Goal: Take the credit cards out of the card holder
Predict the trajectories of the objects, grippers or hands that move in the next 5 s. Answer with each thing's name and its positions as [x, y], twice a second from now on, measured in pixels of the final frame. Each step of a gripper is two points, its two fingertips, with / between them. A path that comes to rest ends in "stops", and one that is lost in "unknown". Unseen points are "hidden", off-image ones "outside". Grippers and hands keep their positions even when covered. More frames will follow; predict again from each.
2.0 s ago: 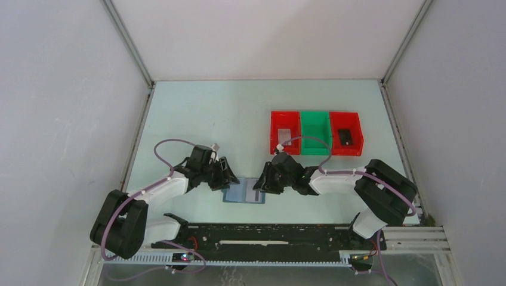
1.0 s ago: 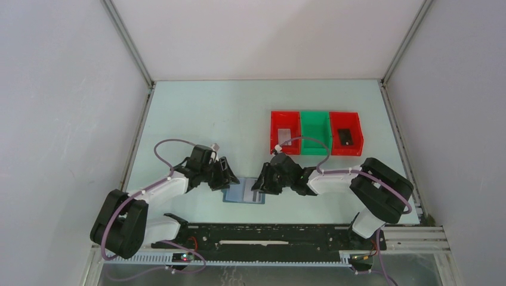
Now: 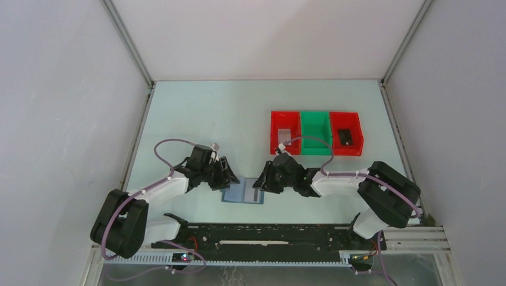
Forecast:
white printed card: hidden hidden hidden [251, 190] [249, 190] [246, 190] [242, 189] stops
robot's left gripper: [230, 185]/[239, 182] [230, 185]/[239, 182] [230, 185]/[239, 182] [230, 185]/[239, 182] [228, 186]/[237, 183] [216, 174]/[225, 170] [216, 175]/[225, 171] [224, 173]/[233, 169] [229, 184]/[237, 179] stops
robot's right gripper: [254, 186]/[260, 188] [254, 188]/[261, 191] [254, 189]/[260, 191] [248, 187]/[255, 188] [243, 185]/[250, 187] [235, 186]/[242, 187] [234, 186]/[242, 187] [238, 181]/[245, 182] [242, 186]/[248, 188] [242, 187]/[244, 188] [244, 187]/[244, 187]

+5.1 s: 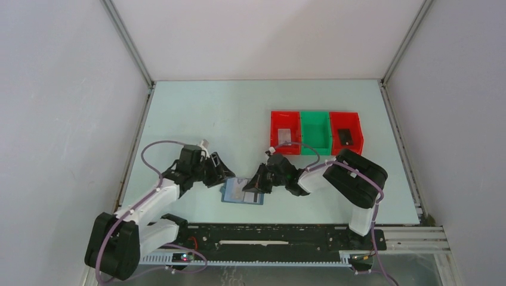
white printed card: [241, 189] [240, 190] [240, 190] [242, 190] [249, 189] [265, 177] [297, 138] [287, 121] [283, 129] [280, 134] [279, 135]
robot's left gripper: [226, 180]/[234, 175] [231, 187]/[239, 182] [233, 186]/[241, 181] [234, 184]/[242, 179] [234, 184]/[242, 178] [228, 183]/[237, 178] [224, 167]/[235, 163] [223, 168]/[233, 165] [222, 168]/[232, 164] [224, 170]/[234, 166] [238, 185]/[247, 182]
robot's right gripper: [244, 188]/[244, 188] [245, 188]/[245, 188] [245, 188]/[245, 188] [246, 188]/[246, 188] [252, 189]/[252, 189] [269, 181]/[269, 181] [302, 138]/[302, 138] [290, 119]/[290, 119] [286, 129]/[286, 129] [286, 133]/[291, 134] [265, 177]/[270, 177]

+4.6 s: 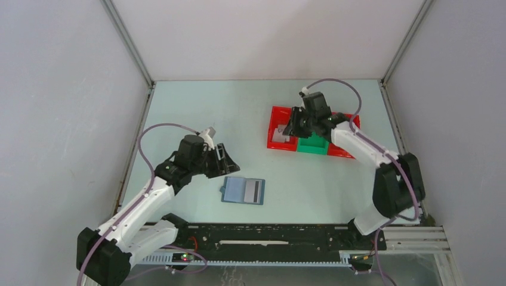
robot's left gripper: [229, 171]/[239, 168] [239, 187]/[248, 183] [241, 189]/[250, 185] [242, 189]/[249, 186] stops
robot's right gripper: [283, 134]/[289, 135] [261, 182]/[266, 183] [253, 183]/[257, 185] [257, 192]/[261, 194] [256, 192]/[259, 193] [259, 191]/[262, 192] [257, 191]/[261, 193] [257, 192]/[261, 193] [255, 189]/[259, 190] stops

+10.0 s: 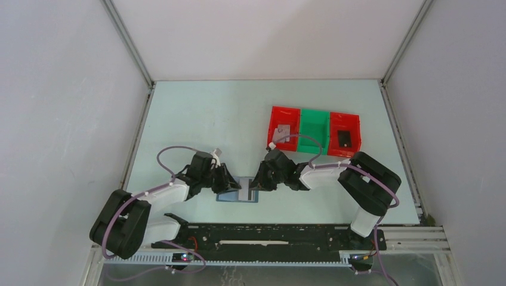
white card with black stripe: [245, 189] [245, 189] [245, 189] [244, 189] [242, 189] [236, 189] [235, 179] [240, 172] [249, 164] [261, 151] hidden
robot's left gripper: [238, 188]/[240, 187] [238, 188]/[240, 187] [238, 188]/[240, 187] [239, 188]/[239, 188] [238, 187]/[238, 187] [232, 187]/[232, 187] [230, 175]/[230, 175] [237, 170]/[237, 170] [240, 165]/[240, 165] [231, 166]/[237, 164] [219, 161]/[226, 159]
robot's right gripper: [251, 187]/[252, 187] [252, 186]/[254, 187] [251, 187]/[253, 187] [249, 187]/[251, 188] [248, 187]/[250, 188] [248, 187]/[250, 188] [251, 183]/[256, 184] [250, 167]/[257, 172] [247, 169]/[247, 169] [264, 154]/[264, 154] [290, 121]/[290, 121]

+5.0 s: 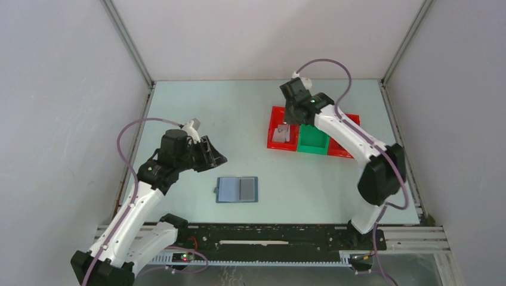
robot's left gripper: [219, 161]/[226, 159] [217, 162]/[224, 160] [216, 163]/[223, 161] [222, 175]/[229, 172] [232, 184]/[238, 182] [227, 184]/[232, 181] [225, 188]/[231, 184] [225, 187]/[231, 184] [225, 188]/[230, 184] [224, 189]/[230, 186] [226, 184]/[231, 181]
robot's right gripper: [291, 121]/[291, 121] [291, 125]/[291, 125] [286, 128]/[291, 128] [282, 128]/[288, 129] [257, 181]/[261, 181] [249, 184]/[253, 185] stops

